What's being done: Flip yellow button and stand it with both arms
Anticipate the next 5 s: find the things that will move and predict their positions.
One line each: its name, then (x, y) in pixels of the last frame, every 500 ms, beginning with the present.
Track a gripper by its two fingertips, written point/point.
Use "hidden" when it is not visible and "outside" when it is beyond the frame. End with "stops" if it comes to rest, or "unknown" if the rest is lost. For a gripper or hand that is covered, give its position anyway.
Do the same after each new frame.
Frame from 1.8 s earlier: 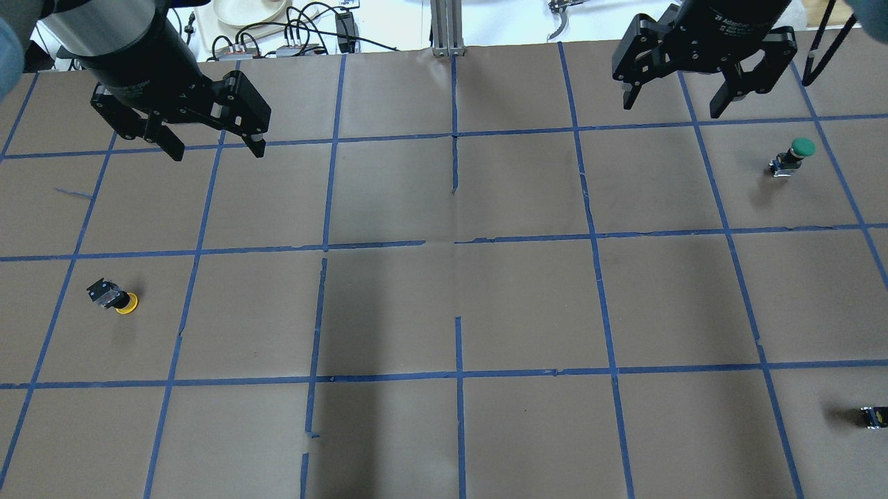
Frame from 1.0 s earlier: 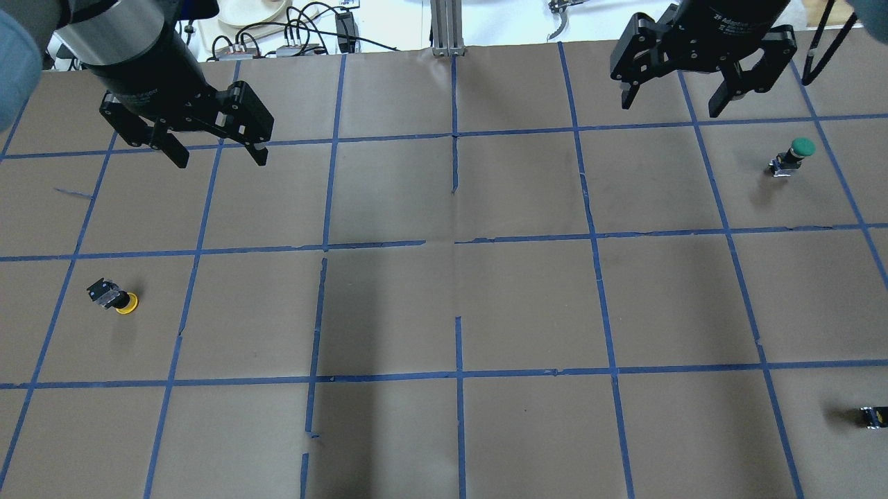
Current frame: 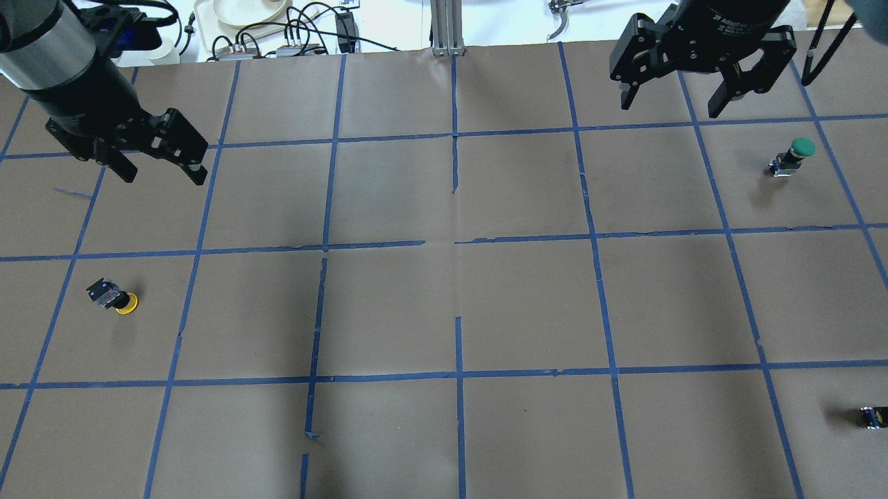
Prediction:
yellow push button: (114, 297) (114, 297) (114, 297) (114, 297) (114, 297) (114, 297) (115, 293) (187, 252) (265, 209) (332, 172) (385, 144)
robot's left gripper: (142, 174)/(207, 177) (88, 207)/(141, 218) (69, 242)/(110, 265) (73, 263)/(102, 295) (87, 265)/(113, 295) (104, 279)/(114, 294) (109, 274)/(117, 286) (144, 240)/(152, 247) (239, 199)/(246, 199) (334, 172)/(338, 166) (391, 141)/(392, 129)
robot's right gripper: (628, 104)/(709, 112) (628, 104)/(709, 112) (628, 104)/(709, 112) (628, 104)/(709, 112) (628, 105)/(708, 112) (627, 105)/(708, 112) (627, 105)/(708, 112) (628, 105)/(708, 112) (628, 105)/(708, 112) (622, 99)/(699, 111) (638, 79)/(700, 124)

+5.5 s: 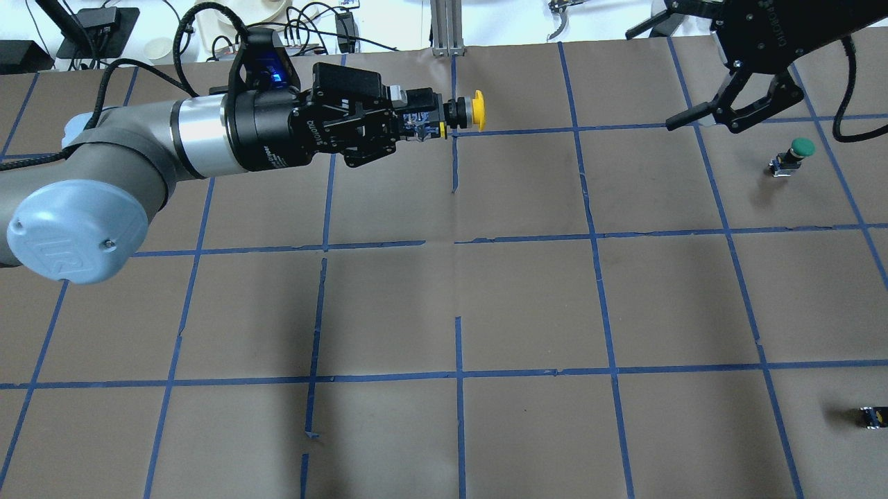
yellow push button: (441, 114) (459, 99) (461, 94) (461, 95) (462, 97) (463, 96) (465, 96) (496, 112) (588, 153) (693, 179) (739, 201)
robot's left gripper: (438, 119)/(437, 101) (457, 105)/(454, 84) (461, 101)/(457, 78) (462, 102)/(458, 80) (462, 103)/(458, 81) (462, 102)/(459, 81) (460, 109)/(456, 76) (432, 122)/(425, 56) (379, 165)/(397, 120) (290, 190)/(336, 172) (197, 190)/(260, 190)
robot's right gripper: (625, 41)/(663, 123) (581, 47)/(616, 141) (516, 52)/(551, 140) (486, 47)/(516, 131) (482, 54)/(511, 132) (480, 80)/(493, 116) (480, 80)/(492, 116) (504, 94)/(518, 128) (586, 139)/(612, 164) (691, 159)/(725, 164) (742, 157)/(772, 147)

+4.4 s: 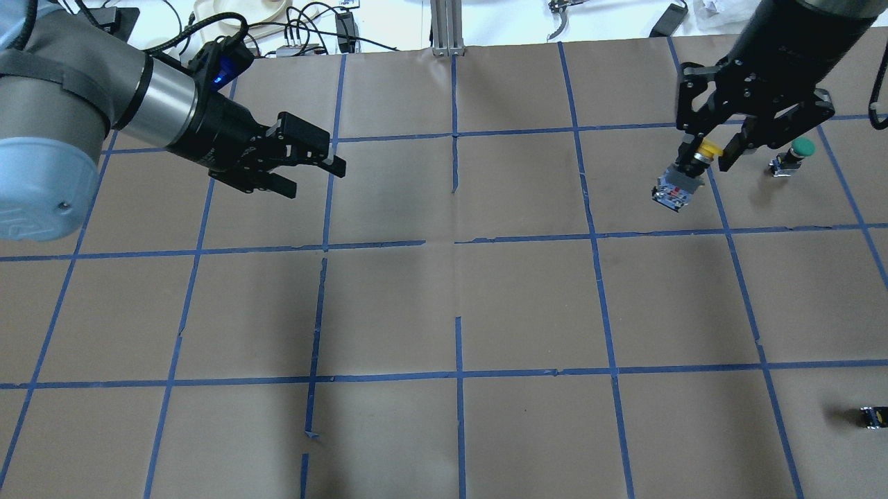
yellow push button: (685, 176) (732, 198) (779, 220) (825, 242) (835, 262) (839, 271) stops
robot's left gripper: (307, 190)/(350, 168) (204, 191)/(266, 189) (183, 166)/(251, 171) (177, 164)/(247, 165) (175, 168)/(246, 167) (174, 167)/(246, 167) (173, 166)/(245, 166) (171, 164)/(243, 164) stops
robot's right gripper: (680, 158)/(715, 167) (734, 157)/(764, 150) (806, 180)/(833, 169) (833, 232)/(859, 224) (841, 263)/(865, 255) (850, 271)/(875, 265) (840, 271)/outside (861, 211)/outside (839, 152)/outside (700, 141)/(777, 138) (662, 137)/(742, 140)

